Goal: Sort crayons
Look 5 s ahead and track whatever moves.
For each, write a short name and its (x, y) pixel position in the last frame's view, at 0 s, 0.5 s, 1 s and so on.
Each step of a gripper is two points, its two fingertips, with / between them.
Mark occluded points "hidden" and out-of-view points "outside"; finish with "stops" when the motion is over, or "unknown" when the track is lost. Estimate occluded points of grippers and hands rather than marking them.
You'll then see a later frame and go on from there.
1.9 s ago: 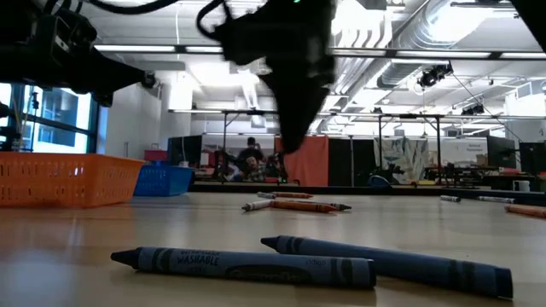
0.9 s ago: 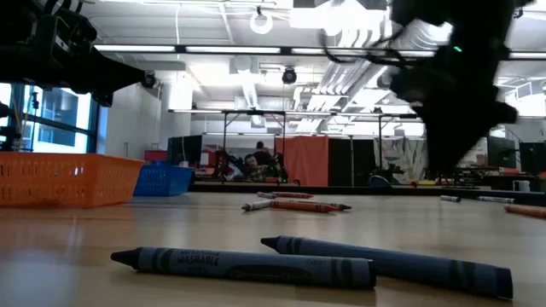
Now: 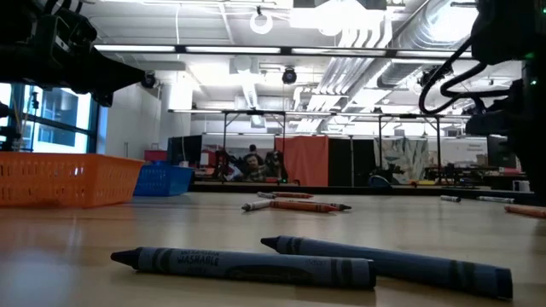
orange crayon: hidden hidden hidden (464, 145) (313, 66) (237, 86) (171, 94) (108, 92) (108, 121) (104, 137) (101, 141)
robot's right gripper: outside outside outside (463, 153)/(464, 154) (307, 71)/(308, 71) (234, 90)/(234, 90) (169, 99)/(169, 100) (104, 98)/(104, 98) (99, 130)/(100, 131) (105, 140)/(106, 140) (97, 144)/(98, 145)

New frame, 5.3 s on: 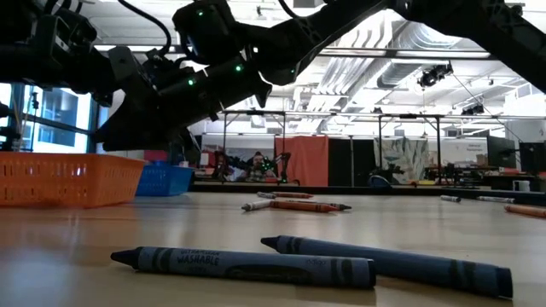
orange crayon: (531, 211) (531, 211) (531, 211) (531, 211) (531, 211) (531, 211) (531, 211) (529, 211) (516, 210) (434, 178) (301, 113)
robot's right gripper: (92, 140)/(101, 146) (98, 131)/(112, 139) (138, 129)/(150, 136) (200, 117)/(210, 126) (315, 138)/(326, 145) (432, 160)/(449, 161) (526, 184)/outside (534, 224)/outside (519, 222)/(522, 222) (432, 187)/(432, 187) (291, 88)/(291, 88)

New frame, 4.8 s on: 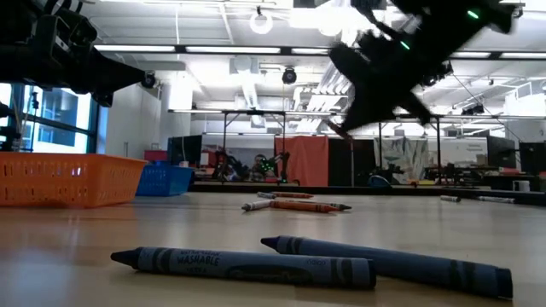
orange crayon: (340, 130) (243, 88) (139, 91) (87, 115) (103, 137) (102, 138) hidden hidden hidden hidden hidden
robot's right gripper: (338, 135)/(339, 135) (242, 90)/(242, 90) (119, 86)/(119, 86) (86, 113)/(87, 113) (100, 136)/(100, 136) (101, 139)/(101, 139) (92, 133)/(106, 140) (117, 129)/(132, 134) (152, 134)/(165, 140) (264, 126)/(276, 132) (331, 151)/(343, 156)

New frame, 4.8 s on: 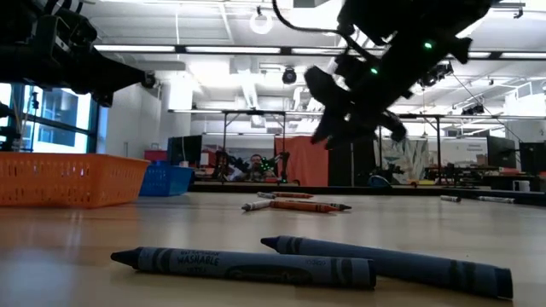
gray crayon: (450, 199) (450, 199) (450, 199) (450, 199) (450, 199) (443, 192) (433, 183) (411, 169) (343, 126) (295, 71) (260, 46)
robot's right gripper: (312, 144)/(324, 149) (355, 156)/(366, 159) (422, 161)/(436, 160) (442, 175)/(456, 172) (446, 195)/(460, 192) (454, 209)/(463, 207) (449, 201)/(450, 201) (416, 172)/(416, 172) (342, 134)/(342, 134) (293, 74)/(293, 74) (261, 61)/(261, 61)

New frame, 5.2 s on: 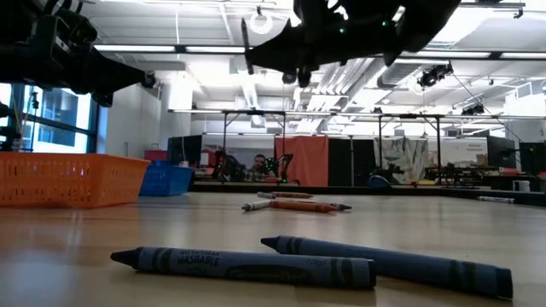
gray crayon: (247, 46) (219, 22) (203, 8) hidden hidden hidden hidden hidden hidden hidden hidden
robot's right gripper: (245, 58)/(245, 58) (237, 20)/(237, 20) outside outside outside outside outside outside outside (120, 72)/(132, 73) (275, 54)/(279, 55)

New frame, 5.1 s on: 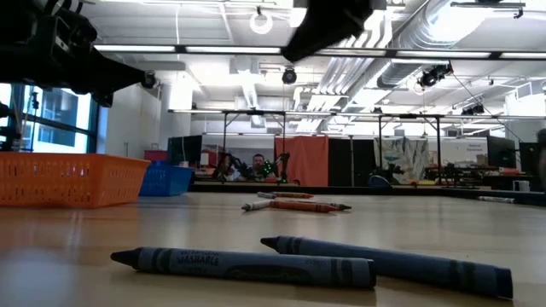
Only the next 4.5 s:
robot's right gripper: (286, 59)/(290, 62) (360, 109)/(368, 113) (432, 162)/(443, 163) (453, 178)/(464, 177) (481, 186)/(493, 185) (500, 199)/(512, 196) (477, 195)/(487, 191) (486, 196)/(495, 191) (493, 201)/(502, 196) (488, 206)/(499, 203)

